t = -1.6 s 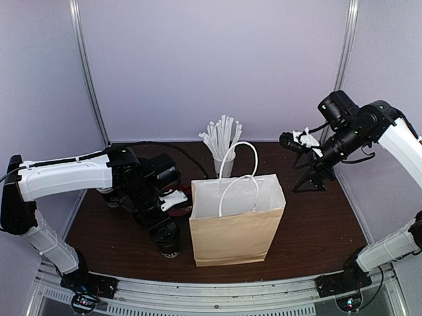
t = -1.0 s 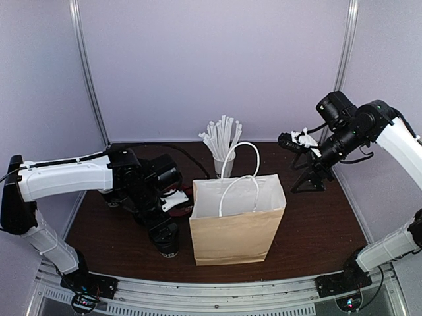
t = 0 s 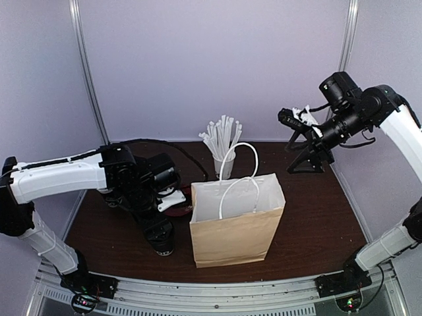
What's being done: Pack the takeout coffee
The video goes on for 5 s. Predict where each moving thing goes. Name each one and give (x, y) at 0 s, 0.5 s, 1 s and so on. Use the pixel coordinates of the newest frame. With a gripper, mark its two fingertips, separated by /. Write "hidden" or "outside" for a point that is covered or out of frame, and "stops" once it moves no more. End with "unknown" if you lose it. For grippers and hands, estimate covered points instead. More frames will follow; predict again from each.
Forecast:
brown paper bag: (236, 219) (239, 219) (242, 219) (269, 204) (283, 209) (283, 223) (283, 220) (285, 214) (286, 223) (287, 228) (286, 235)
black lidded coffee cup: (162, 239) (166, 199) (171, 159) (187, 136) (229, 150) (262, 198) (262, 181) (253, 163) (256, 183) (263, 215) (265, 230)
black lidded coffee cup: hidden hidden (253, 232) (281, 217) (291, 221) (290, 237) (292, 233) (292, 225) (291, 233) (291, 236) (290, 242)
cardboard cup carrier: hidden hidden (233, 238) (261, 219) (272, 222) (273, 235) (274, 232) (274, 228) (271, 230) (272, 236) hidden
robot's left gripper: (156, 219)/(165, 238) (141, 180)/(152, 200) (139, 135)/(152, 154) (165, 119)/(175, 139) (206, 126)/(213, 149) (252, 176)/(253, 212) (250, 151)/(255, 188) (235, 139)/(242, 176) (244, 162)/(247, 200) (257, 193)/(256, 229) (269, 211)/(263, 244)
robot's right gripper: (289, 171)/(287, 151) (260, 166)/(257, 149) (245, 157)/(245, 157) (287, 149)/(287, 149) (295, 164)/(295, 164) (307, 181)/(307, 181) (307, 167)/(307, 167) (301, 164)/(301, 164) (308, 183)/(308, 183) (311, 193)/(311, 193) (313, 201)/(313, 201)

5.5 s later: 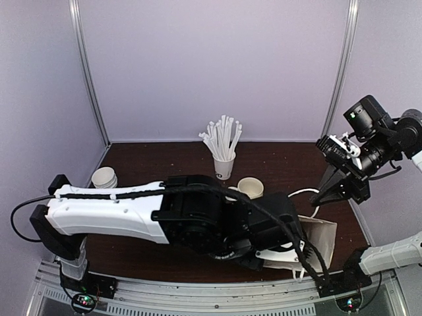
robot's left gripper: (267, 222)/(259, 252) (267, 228)/(256, 256) (268, 232)/(256, 257) (276, 228)/(263, 252) (270, 223)/(259, 247) (273, 224)/(263, 248) stops
robot's right gripper: (311, 203)/(311, 203) (312, 213)/(312, 213) (312, 221)/(312, 221) (307, 217)/(307, 217) (305, 216)/(305, 216) (306, 217)/(306, 217) (322, 217)/(300, 193) (321, 166)/(309, 141) (300, 158)/(305, 150) (289, 204)/(293, 198) (276, 217)/(278, 212)

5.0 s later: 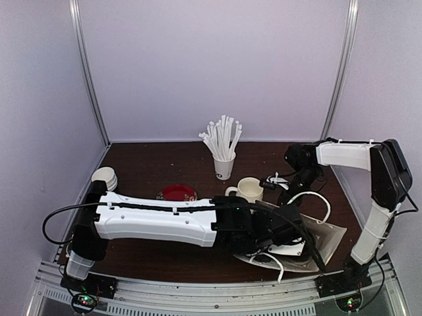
brown paper bag: (290, 238) (287, 238) (287, 236) (289, 234) (285, 238) (285, 238) (281, 240) (272, 245) (253, 247) (251, 248) (249, 248)
black lidded coffee cup: hidden (258, 240) (258, 238) hidden (260, 241) hidden hidden (251, 246) hidden hidden (224, 257)
black lidded coffee cup: (297, 248) (296, 248) (296, 246) (296, 243) (293, 248) (293, 248) (291, 250) (283, 256) (266, 255) hidden (263, 259)
robot's left gripper: (272, 222)/(265, 246) (269, 225)/(262, 249) (268, 222)/(263, 246) (271, 221)/(266, 244) (264, 226)/(259, 249) (264, 226)/(261, 249) (264, 225)/(260, 251) (260, 225)/(255, 258) (258, 220)/(253, 255) (260, 199)/(257, 237) (261, 181)/(260, 221)
robot's right gripper: (276, 217)/(278, 213) (271, 222)/(274, 216) (292, 194)/(298, 187) (305, 185)/(311, 177) (304, 190)/(309, 183) (307, 198)/(311, 191) (307, 199)/(311, 192) (308, 196)/(313, 189) (307, 196)/(312, 189) (306, 188)/(310, 182) (300, 183)/(293, 169)

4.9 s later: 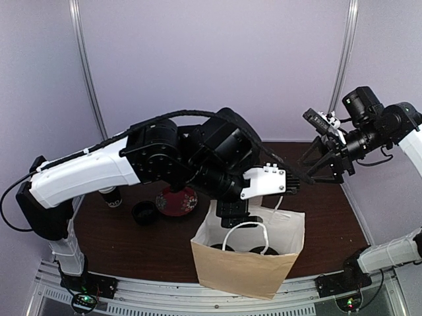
brown paper bag: (249, 248) (249, 248) (254, 228) stops
black lidded coffee cup: (224, 257) (224, 257) hidden (231, 245) stops
black lidded coffee cup: (263, 259) (263, 259) (263, 236) stops
paper-wrapped straw: hidden (223, 144) (223, 144) (223, 144) (223, 144) (223, 144) (223, 144) (225, 136) (224, 94) (207, 130) (244, 197)
robot's left gripper: (261, 181)/(260, 221) (232, 148)/(237, 194) (172, 125)/(191, 144) (193, 122)/(206, 127) (212, 126)/(222, 128) (214, 122)/(225, 123) (222, 124)/(225, 124) (227, 118)/(227, 118) (207, 52)/(207, 52) (178, 83)/(178, 83) (239, 155)/(239, 155)
robot's right gripper: (304, 179)/(298, 165) (274, 186)/(272, 182) (265, 165)/(265, 164) (288, 149)/(289, 134) (306, 163)/(313, 153) (305, 163)/(312, 153) stops

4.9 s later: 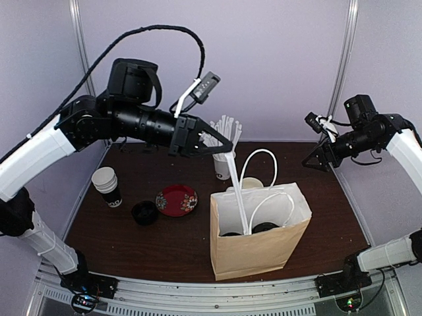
paper-wrapped straw: (239, 196) (273, 200) (280, 214) (287, 227) stops
paper-wrapped straw: (215, 152) hidden hidden (215, 152) (215, 152) (215, 152) (215, 152) (210, 133) (205, 111) (217, 130) (246, 171)
robot's left gripper: (231, 148)/(231, 148) (269, 161)/(269, 161) (270, 174)/(279, 177) (193, 108)/(208, 115) (185, 141)/(200, 143) (198, 145)/(206, 145) (206, 143)/(207, 143) (203, 130)/(203, 130) (184, 84)/(184, 84) (164, 85)/(164, 85) (224, 147)/(223, 147)

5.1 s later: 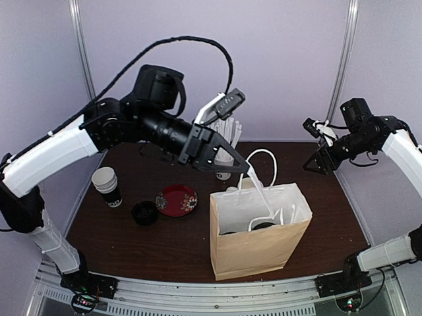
paper-wrapped straw: (262, 192) (268, 182) (241, 128) (270, 161) (256, 129) (264, 134) (279, 153) (280, 146) (286, 162) (305, 168) (296, 192)
robot's left gripper: (247, 170)/(247, 170) (264, 162)/(264, 162) (223, 101)/(223, 101) (266, 141)/(266, 141) (243, 101)/(243, 101) (268, 113)/(268, 113) (283, 131)/(283, 131) (262, 101)/(262, 101) (297, 139)/(297, 139) (304, 137)/(304, 137) (297, 164)/(298, 164)

